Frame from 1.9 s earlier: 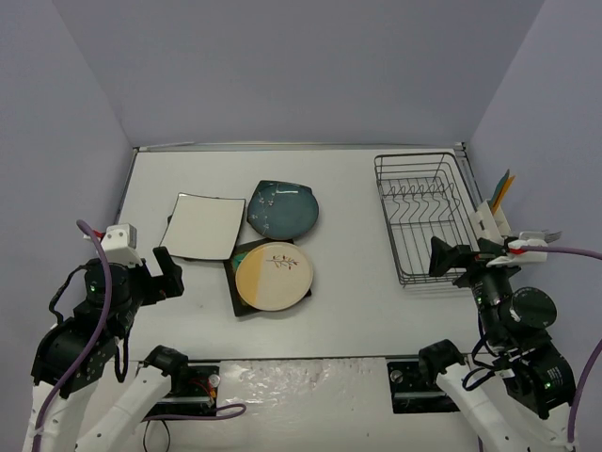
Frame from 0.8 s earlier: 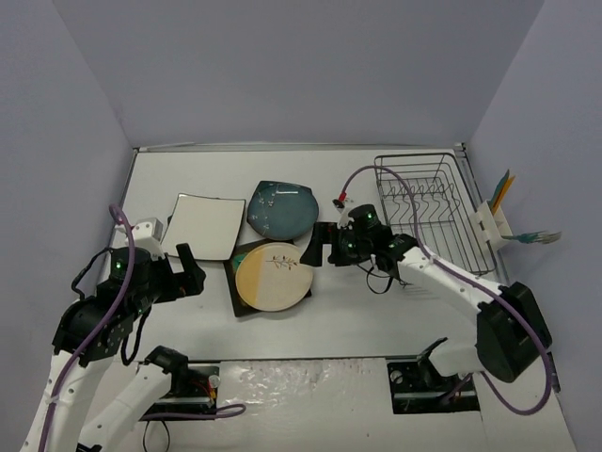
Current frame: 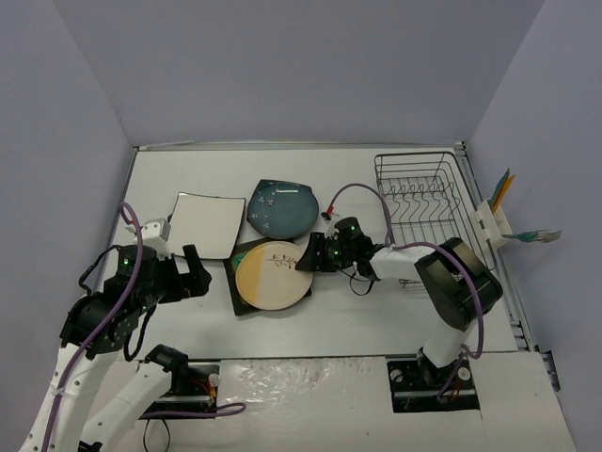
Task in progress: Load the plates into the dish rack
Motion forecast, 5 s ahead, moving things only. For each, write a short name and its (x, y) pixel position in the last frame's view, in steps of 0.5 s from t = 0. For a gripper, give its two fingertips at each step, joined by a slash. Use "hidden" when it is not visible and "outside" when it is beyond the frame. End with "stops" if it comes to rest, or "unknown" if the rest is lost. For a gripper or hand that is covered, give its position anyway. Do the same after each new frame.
round cream and yellow plate: (274, 276) (281, 274) (288, 272) (288, 272) (288, 272) (294, 267) (344, 219) (416, 194) (453, 185) (460, 178) (460, 176)
robot's left gripper: (175, 281)/(210, 276) (178, 279)/(212, 274) (180, 279)/(214, 274) (179, 280)/(213, 274) (178, 282)/(212, 277) (177, 283)/(212, 278) (178, 274)/(213, 270) (182, 266)/(217, 265) (190, 271)/(223, 272) stops
robot's right gripper: (300, 267)/(308, 267) (311, 263)/(314, 263) (318, 261)/(322, 262) (311, 264)/(322, 265) (309, 265)/(312, 265) (314, 260)/(317, 260) (351, 205)/(353, 204) (428, 171)/(430, 170) (467, 164)/(470, 163) (466, 157)/(469, 157) (472, 150)/(475, 150)

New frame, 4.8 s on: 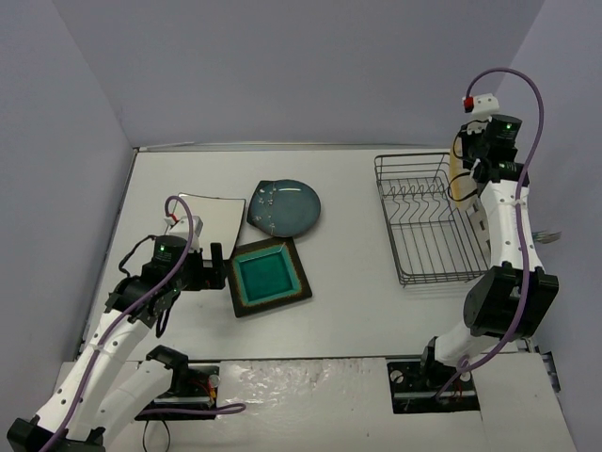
round cream and yellow plate: (463, 172) (456, 182) (455, 189) stops
square green plate with brown rim: (268, 276) (268, 276) (268, 276) (268, 276) (268, 276) (268, 276) (268, 276) (268, 276) (274, 278) (289, 283) (307, 281)
robot's left gripper: (191, 271)/(224, 272) (189, 271)/(223, 271) (189, 271)/(222, 271) (189, 271)/(223, 270) (201, 292)/(231, 284) (211, 299)/(238, 288) (210, 301)/(236, 288) (205, 295)/(233, 283) (206, 297)/(235, 286) (206, 296)/(234, 284) (202, 279)/(231, 269)
robot's right gripper: (471, 151)/(474, 151) (466, 159)/(469, 159) (461, 172)/(463, 172) (460, 162)/(488, 163) (384, 163)/(417, 157) (306, 254)/(328, 247) (297, 265)/(317, 264) (282, 266)/(299, 267) (294, 270)/(295, 270) (305, 275)/(306, 275) (328, 262)/(329, 262)

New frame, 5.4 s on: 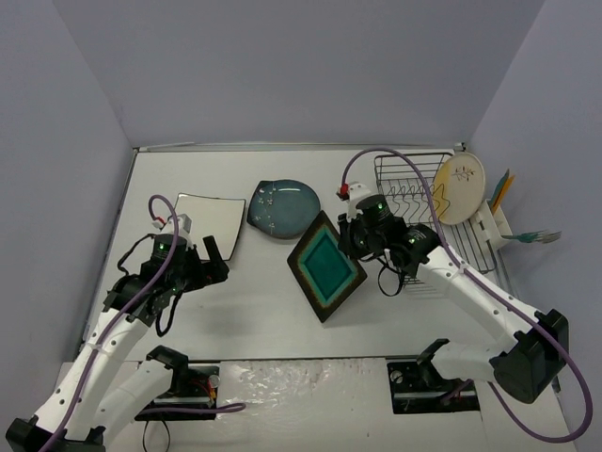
square green plate with brown rim: (326, 266) (348, 222) (402, 180) (443, 183) (452, 178) (454, 179) (448, 184) stops
robot's left gripper: (194, 275)/(226, 267) (186, 272)/(219, 266) (182, 268)/(216, 264) (186, 266)/(220, 265) (187, 265)/(221, 265) (188, 265)/(221, 265) (188, 265)/(221, 265) (190, 265)/(223, 262) (225, 248)/(249, 232) (257, 238)/(275, 220) (272, 238)/(284, 224)
robot's right gripper: (341, 245)/(341, 244) (361, 202)/(361, 202) (417, 153)/(417, 153) (458, 152)/(458, 151) (469, 148)/(469, 148) (469, 151)/(469, 151) (459, 164)/(459, 164) (448, 158)/(481, 154) (427, 152)/(465, 156) (383, 198)/(411, 198) (381, 204)/(408, 203)

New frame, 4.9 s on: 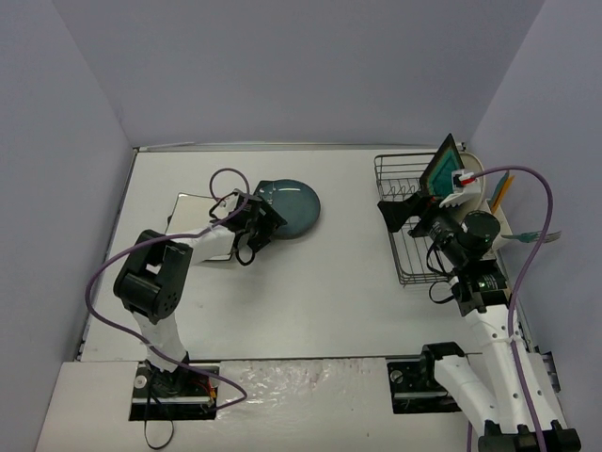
round blue floral plate: (285, 208) (285, 208) (286, 207) (283, 208) (277, 213) (277, 219) (284, 218) (292, 218) (300, 220) (355, 200) (419, 184)
robot's left gripper: (270, 238)/(284, 222) (274, 234)/(283, 223) (276, 233)/(279, 229) (273, 230)/(274, 228) (263, 226)/(263, 225) (254, 231)/(255, 230) (259, 233)/(260, 233) (263, 234)/(264, 233) (259, 237)/(263, 234) (223, 235)/(249, 226) (186, 259)/(221, 258)
robot's right gripper: (382, 202)/(409, 201) (381, 207)/(408, 206) (380, 211)/(407, 210) (378, 214)/(405, 212) (368, 214)/(392, 214) (331, 213)/(351, 215) (311, 211)/(328, 215) (308, 209)/(314, 210) (316, 208)/(317, 209) (373, 190)/(374, 189) (454, 167)/(455, 167)

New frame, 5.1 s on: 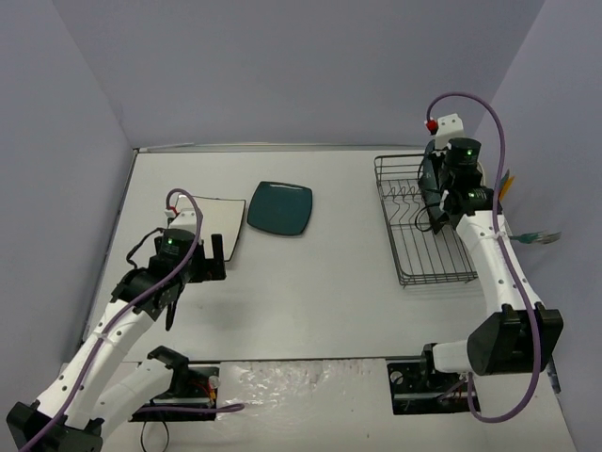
square dark teal plate: (279, 207) (279, 207) (279, 207) (279, 207) (279, 207) (279, 207) (279, 207) (279, 207) (279, 207) (281, 208) (313, 202)
robot's left gripper: (187, 262)/(221, 261) (188, 261)/(222, 261) (188, 261)/(222, 260) (189, 266)/(222, 257) (203, 270)/(230, 254) (198, 269)/(227, 255) (192, 271)/(223, 263) (189, 266)/(221, 259) stops
robot's right gripper: (454, 167)/(456, 167) (458, 169)/(460, 169) (443, 176)/(450, 175) (432, 157)/(469, 155) (345, 195)/(370, 193) (303, 225)/(322, 234) (293, 219)/(307, 233) (292, 210)/(304, 226) (296, 216)/(300, 223) (304, 222)/(304, 222) (332, 214)/(332, 214)

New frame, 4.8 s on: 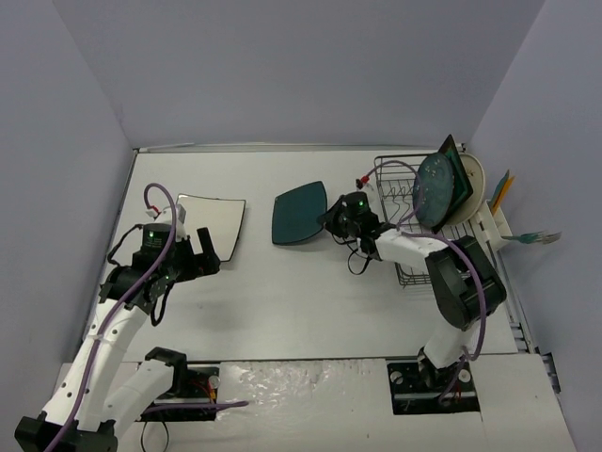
square dark teal plate: (299, 214) (340, 180) (398, 170) (438, 171) (429, 179) (423, 183) (422, 190) stops
robot's left gripper: (185, 266)/(218, 259) (184, 265)/(217, 259) (177, 264)/(211, 259) (174, 269)/(209, 264) (174, 269)/(208, 264) (173, 269)/(207, 264) (173, 269)/(207, 264) (173, 269)/(207, 264) (182, 277)/(210, 260) (160, 275)/(179, 250) (165, 264)/(180, 241)
robot's right gripper: (322, 218)/(322, 218) (357, 186)/(358, 186) (422, 161)/(423, 161) (460, 156)/(461, 156) (448, 160)/(448, 160) (439, 173)/(439, 173) (439, 186)/(440, 186) (421, 188)/(450, 189) (389, 165)/(421, 165) (348, 208)/(370, 204) (343, 215)/(364, 208)

